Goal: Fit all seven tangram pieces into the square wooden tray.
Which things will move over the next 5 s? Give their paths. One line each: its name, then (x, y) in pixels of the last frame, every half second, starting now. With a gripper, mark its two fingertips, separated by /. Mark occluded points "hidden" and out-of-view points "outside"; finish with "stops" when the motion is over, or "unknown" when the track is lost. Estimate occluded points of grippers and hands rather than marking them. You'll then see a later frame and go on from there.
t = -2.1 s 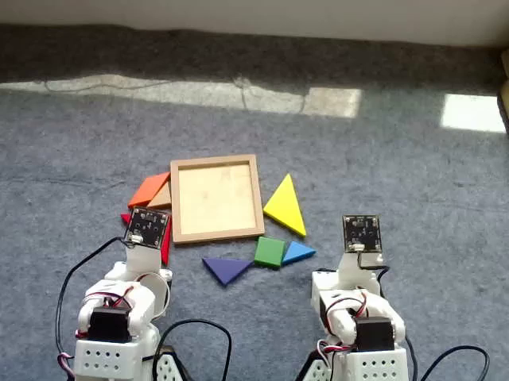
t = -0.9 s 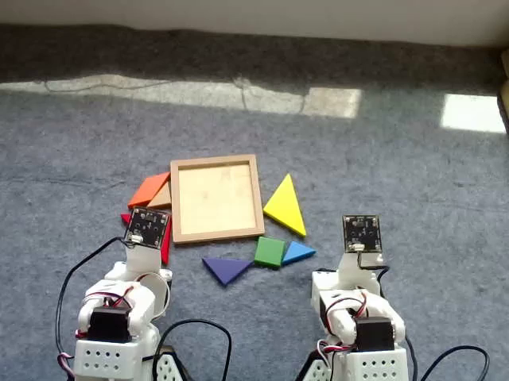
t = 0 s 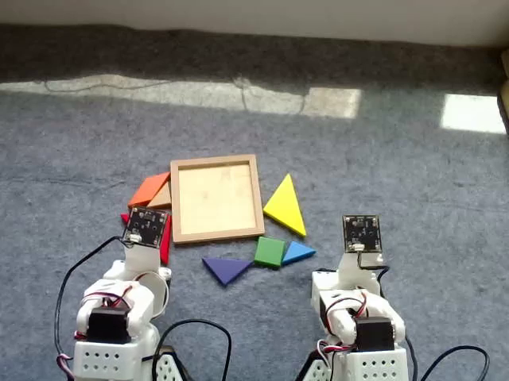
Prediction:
left gripper: (142, 275)/(136, 274) (121, 270)/(114, 270) stops
right gripper: (348, 279)/(342, 279) (348, 253)/(335, 251) (334, 219)/(320, 220) (309, 200)/(287, 206) (301, 199)/(271, 208) (301, 196)/(270, 206) (304, 197)/(273, 205) (307, 198)/(276, 204) (308, 201)/(277, 206) (306, 204)/(275, 208) (301, 203)/(273, 207)

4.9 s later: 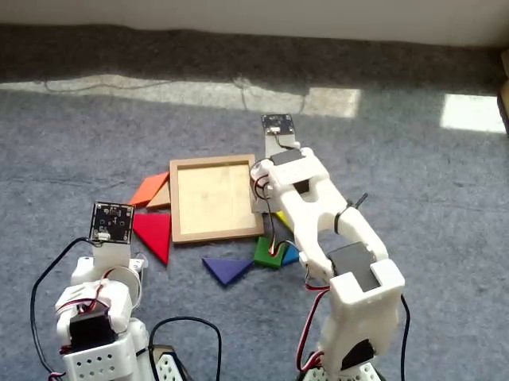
large yellow triangle: (290, 205) (284, 202) (282, 201) (282, 201) (282, 201) hidden hidden hidden hidden (307, 194) (310, 193)
right gripper: (302, 203)/(273, 207) (298, 203)/(274, 209) (323, 192)/(300, 195) (311, 201)/(287, 206) (304, 204)/(280, 210) (304, 197)/(279, 205) (303, 190)/(278, 199) (309, 188)/(285, 198) (309, 187)/(285, 198) (313, 185)/(289, 194) (317, 183)/(294, 192)

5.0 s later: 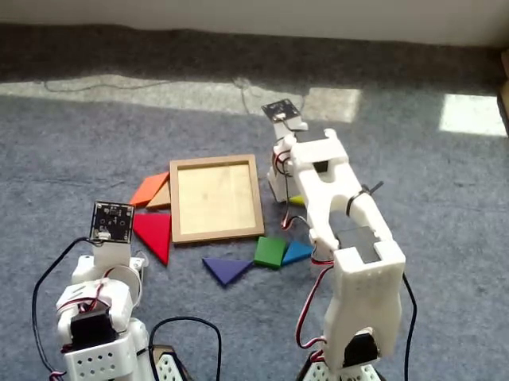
large yellow triangle: (310, 193) hidden hidden hidden hidden (240, 205) (241, 201) (240, 194) stops
right gripper: (317, 183)/(294, 192) (289, 190)/(265, 195) (264, 195)/(240, 197) (257, 192)/(234, 196) (249, 190)/(227, 195) (247, 191)/(224, 198) (253, 189)/(230, 197) (263, 175)/(241, 181) (276, 163)/(254, 168) (315, 184)/(293, 186) (333, 227)/(312, 227)

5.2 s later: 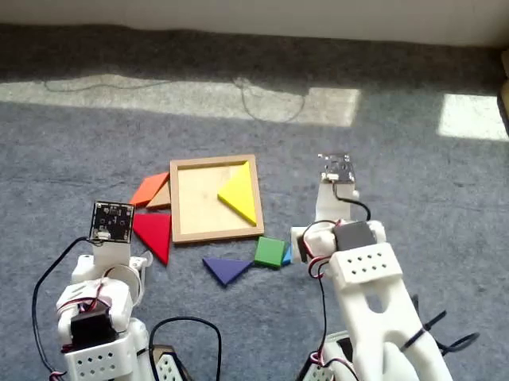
small blue triangle: (297, 252) (296, 254) (309, 249) hidden hidden hidden (300, 228) (234, 304) (235, 303) stops
right gripper: (331, 244)/(309, 244) (313, 250)/(291, 246) (317, 247)/(300, 243) (316, 231)/(299, 230) (314, 226)/(299, 225) (312, 225)/(298, 222) (310, 224)/(297, 220) (304, 202)/(297, 201) (288, 224)/(279, 227) (258, 277)/(241, 282) (253, 292)/(234, 295)

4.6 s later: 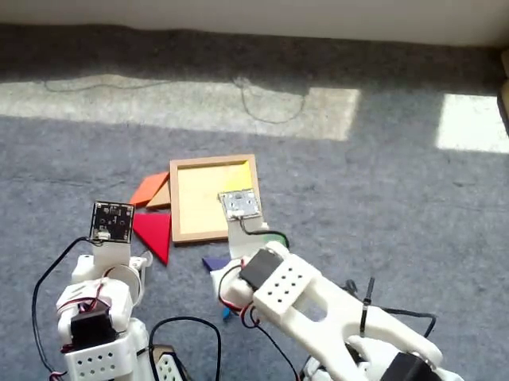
small blue triangle: (235, 303) (239, 304) (242, 304) (253, 309) (263, 314) hidden hidden hidden hidden (266, 332) (268, 335)
right gripper: (251, 289)/(233, 294) (254, 293)/(234, 296) (256, 296)/(236, 298) (263, 296)/(244, 298) (262, 291)/(245, 294) (259, 306)/(245, 317) (268, 315)/(254, 326) (271, 317)/(258, 330) (267, 309)/(254, 320) (262, 300)/(248, 308) (269, 308)/(255, 315)

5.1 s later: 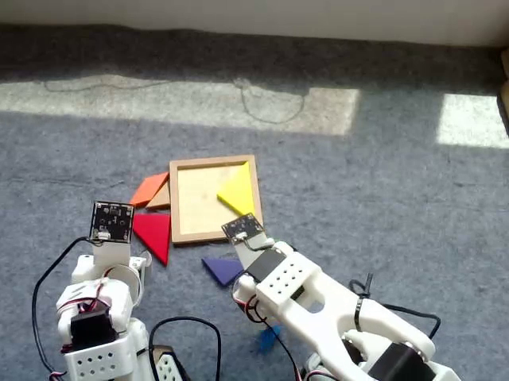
small blue triangle: (268, 336) (267, 335) (266, 334) (265, 334) (265, 334) (264, 334) (260, 329) (252, 321) (247, 318) stops
left gripper: (122, 270)/(112, 270) (122, 270)/(112, 270) (132, 267)/(122, 265) (164, 274)/(152, 265) (205, 302)/(191, 283) (247, 330)/(231, 302) (270, 338)/(254, 306) (264, 313)/(250, 287) (256, 294)/(244, 270) (242, 336)/(231, 292) (239, 342)/(235, 297)
right gripper: (271, 310)/(257, 317) (297, 278)/(282, 281) (335, 254)/(320, 252) (371, 248)/(358, 243) (379, 251)/(368, 243) (388, 253)/(377, 243) (393, 254)/(383, 243) (394, 251)/(385, 240) (396, 247)/(387, 236) stops

